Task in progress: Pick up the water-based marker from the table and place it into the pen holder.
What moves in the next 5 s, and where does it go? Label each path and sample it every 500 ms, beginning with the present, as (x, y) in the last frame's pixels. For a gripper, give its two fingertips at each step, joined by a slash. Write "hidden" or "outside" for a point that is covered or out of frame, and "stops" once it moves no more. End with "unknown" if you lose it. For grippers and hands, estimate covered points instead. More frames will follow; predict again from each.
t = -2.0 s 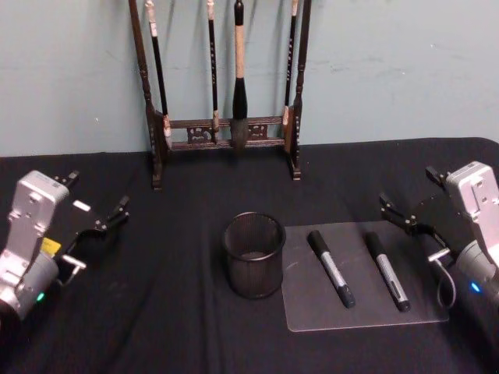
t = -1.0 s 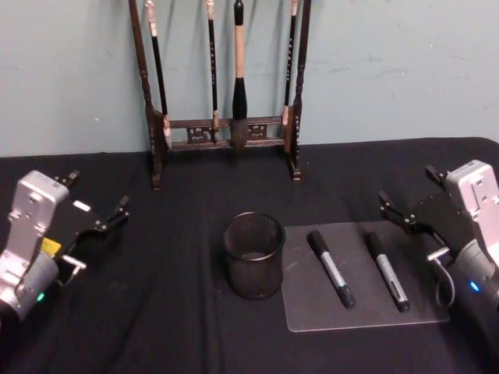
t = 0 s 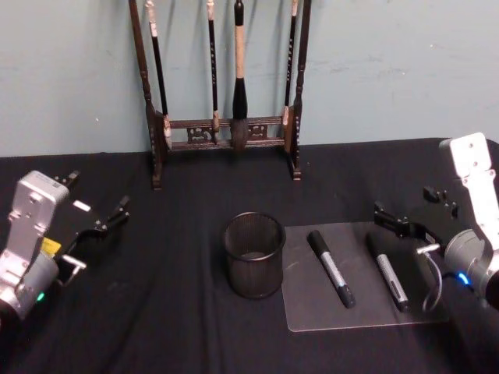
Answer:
black and silver marker: (388, 272) (388, 272) (388, 272) (388, 272) (388, 272) (388, 272) (388, 272) (392, 271) (397, 269) (398, 262) (398, 251)
robot's right gripper: (381, 208)/(427, 193) (372, 225)/(417, 211) (368, 232)/(411, 219) (365, 240)/(407, 225) (364, 245)/(406, 232) (364, 249)/(406, 235) (364, 250)/(405, 236) (364, 249)/(405, 236) (373, 246)/(396, 238) (380, 244)/(390, 241) (380, 239)/(390, 236)

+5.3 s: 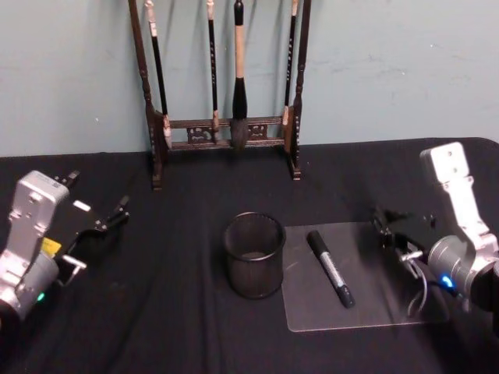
black and silver marker: (398, 244) (382, 195) (346, 173) (302, 176) (279, 181) (256, 187) (247, 193) (242, 199) (242, 199) (242, 199) (239, 206)
robot's right gripper: (379, 219)/(389, 216) (366, 166)/(376, 163) (328, 143)/(337, 138) (278, 147)/(287, 141) (248, 154)/(256, 146) (227, 161)/(234, 153) (217, 170)/(225, 163) (216, 175)/(223, 167) stops

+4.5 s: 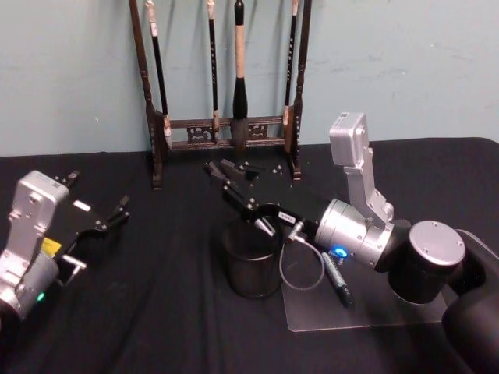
black and silver marker: (242, 199) (239, 206) (267, 244) (257, 233) stops
robot's right gripper: (216, 175)/(223, 168) (214, 176)/(223, 167) (205, 185)/(230, 158) (203, 189)/(234, 155) (205, 185)/(238, 152) (233, 166)/(273, 137) (280, 176)/(324, 155) (296, 202)/(339, 184) (299, 227)/(341, 210) (298, 245)/(339, 228) (299, 250)/(339, 233)

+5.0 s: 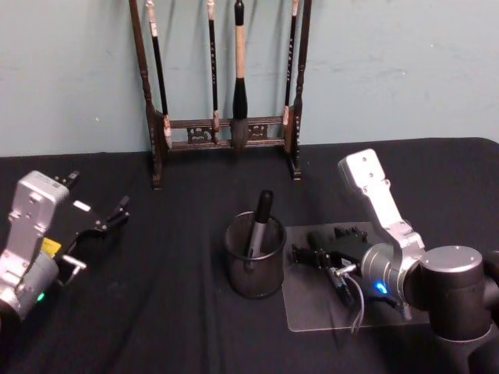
black and silver marker: (331, 269) (331, 269) (331, 269) (331, 269) (331, 269) (331, 269) (327, 269) (327, 258) (325, 206) (301, 167) (266, 158)
robot's right gripper: (299, 250)/(339, 233) (298, 254)/(338, 238) (297, 256)/(337, 240) (296, 258)/(336, 242) (296, 258)/(336, 242) (303, 255)/(329, 244) (312, 252)/(321, 248) (312, 246)/(322, 242) (313, 194)/(323, 190) (286, 132)/(297, 128) (246, 132)/(256, 127)

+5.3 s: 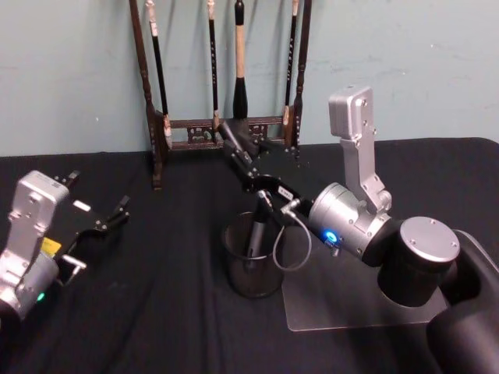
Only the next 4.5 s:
black and silver marker: (258, 231) (258, 231) (258, 233) (259, 235) (261, 240) (263, 244) (266, 247) stops
black and silver marker: (249, 171) (242, 189) (239, 199) (239, 205) (242, 223) (245, 241) (246, 245) stops
robot's right gripper: (230, 145)/(240, 140) (220, 167)/(230, 161) (218, 176)/(227, 170) (217, 180)/(227, 174) (218, 181)/(227, 175) (214, 182)/(229, 172) (204, 188)/(238, 167) (206, 184)/(245, 161) (289, 163)/(334, 145) (321, 202)/(365, 188)

